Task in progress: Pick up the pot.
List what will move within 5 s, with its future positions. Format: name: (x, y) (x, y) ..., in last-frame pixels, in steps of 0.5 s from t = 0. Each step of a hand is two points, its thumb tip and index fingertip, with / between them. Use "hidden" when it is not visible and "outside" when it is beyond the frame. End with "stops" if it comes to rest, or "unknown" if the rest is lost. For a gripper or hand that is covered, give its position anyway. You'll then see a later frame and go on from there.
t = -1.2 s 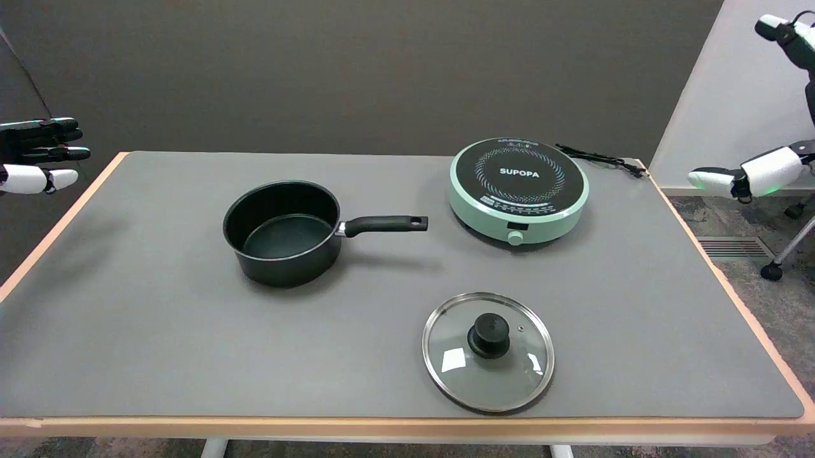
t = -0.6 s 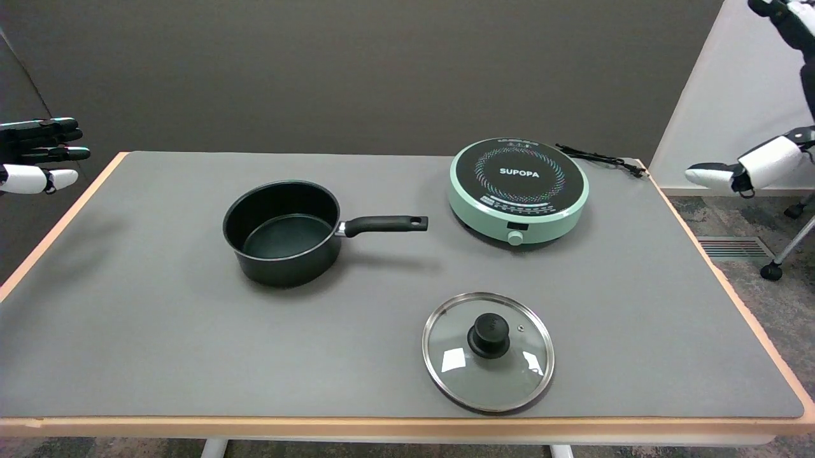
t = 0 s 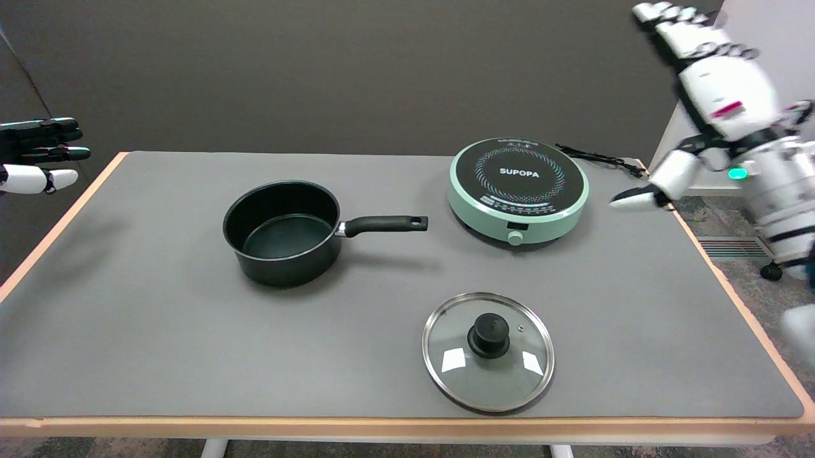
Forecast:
right robot hand: (611, 204)/(635, 11) (524, 230)/(522, 61) (455, 258)/(443, 102) (408, 280)/(386, 132) (378, 292)/(349, 156) (377, 290)/(362, 172) (367, 284)/(361, 166) (360, 281)/(360, 168) (354, 280)/(360, 172) (350, 280)/(362, 176) (344, 281)/(364, 179)

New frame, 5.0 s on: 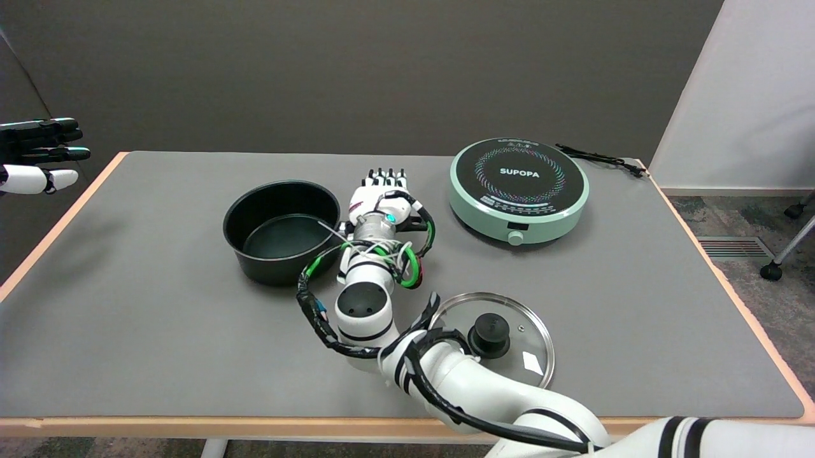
black saucepan with handle: (293, 233) (293, 233) (293, 233) (293, 233) (293, 233) (293, 233) (293, 233) (291, 232) (290, 230) (290, 222) (299, 201)
right robot hand: (344, 281)/(364, 179) (343, 284)/(360, 181) (345, 283)/(360, 181) (349, 281)/(360, 184) (353, 281)/(362, 193) (358, 279)/(366, 206) (364, 272)/(370, 220) (370, 265)/(373, 229) (374, 258)/(375, 234) (377, 248)/(377, 230) (385, 228)/(386, 212)

